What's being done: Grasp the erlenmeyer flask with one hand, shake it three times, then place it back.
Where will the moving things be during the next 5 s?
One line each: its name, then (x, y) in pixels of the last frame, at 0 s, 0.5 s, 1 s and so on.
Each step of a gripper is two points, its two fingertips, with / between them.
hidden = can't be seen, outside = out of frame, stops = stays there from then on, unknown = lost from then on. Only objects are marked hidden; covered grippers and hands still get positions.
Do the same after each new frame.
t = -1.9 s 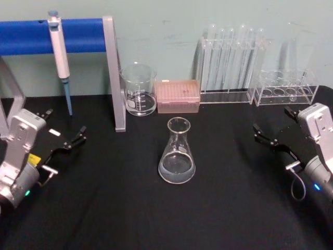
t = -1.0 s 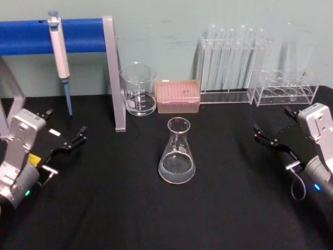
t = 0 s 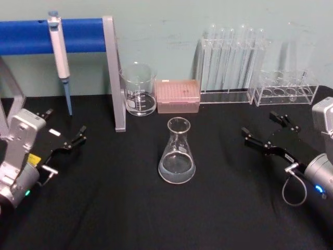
robot's right gripper: (246, 132)/(273, 116) (235, 139)/(261, 122) (213, 155)/(237, 135) (196, 161)/(218, 139) (183, 156)/(205, 132) (172, 148)/(194, 126) (165, 144)/(187, 122) (162, 143)/(183, 121) (161, 141)/(183, 120) (163, 139)/(181, 122) (167, 135)/(177, 125)

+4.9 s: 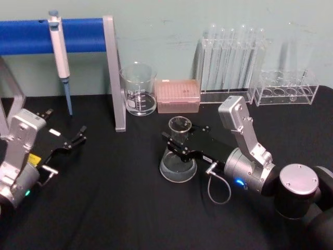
glass erlenmeyer flask: (178, 152) (178, 150) (180, 139) (184, 121) (186, 111) (186, 111) (183, 116) (172, 128) (155, 147) (147, 164) (146, 170)
robot's right gripper: (167, 135)/(177, 125) (167, 135)/(177, 125) (168, 121)/(179, 111) (173, 100)/(184, 91) (176, 88)/(188, 78) (176, 90)/(187, 81) (172, 95)/(183, 85) (158, 108)/(169, 97) (139, 129)/(149, 116) (129, 149)/(137, 133) (128, 156)/(135, 140)

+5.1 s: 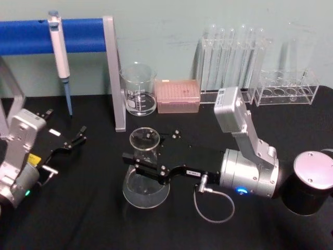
glass erlenmeyer flask: (146, 171) (156, 150) (173, 128) (194, 112) (213, 104) (219, 104) (206, 111) (184, 126) (163, 153) (153, 173) (153, 176)
robot's right gripper: (128, 155)/(136, 139) (138, 135)/(147, 121) (161, 106)/(171, 95) (183, 89)/(195, 80) (206, 82)/(218, 74) (212, 81)/(224, 74) (198, 88)/(210, 79) (170, 107)/(181, 96) (148, 136)/(157, 122) (136, 158)/(143, 142) (133, 167)/(140, 149)

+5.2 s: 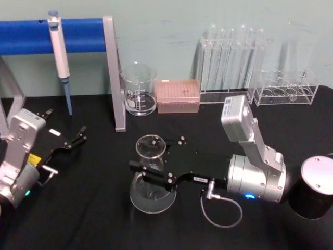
glass erlenmeyer flask: (152, 177) (166, 150) (184, 128) (201, 115) (213, 109) (213, 109) (207, 113) (192, 122) (183, 133) (181, 142) (179, 148)
robot's right gripper: (134, 163)/(141, 146) (150, 131)/(159, 118) (171, 107)/(182, 96) (193, 93)/(204, 84) (204, 88)/(216, 80) (204, 88)/(216, 80) (198, 92)/(210, 83) (178, 104)/(190, 94) (171, 113)/(182, 103) (168, 125)/(178, 115) (167, 129)/(177, 119)

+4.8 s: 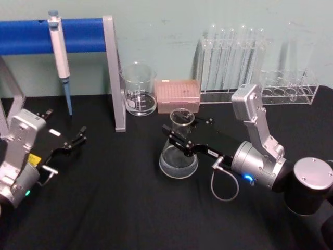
glass erlenmeyer flask: (180, 146) (179, 150) (177, 154) stops
robot's right gripper: (168, 128)/(178, 118) (167, 132)/(177, 122) (166, 136)/(175, 127) (166, 139)/(176, 129) (167, 139)/(176, 129) (164, 140)/(178, 126) (161, 145)/(182, 123) (168, 149)/(189, 127) (189, 158)/(210, 135) (206, 153)/(227, 132) (220, 126)/(246, 109)

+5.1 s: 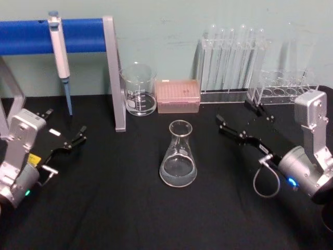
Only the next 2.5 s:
robot's right gripper: (220, 118)/(248, 103) (214, 108)/(244, 96) (209, 127)/(236, 115) (209, 134)/(236, 123) stops

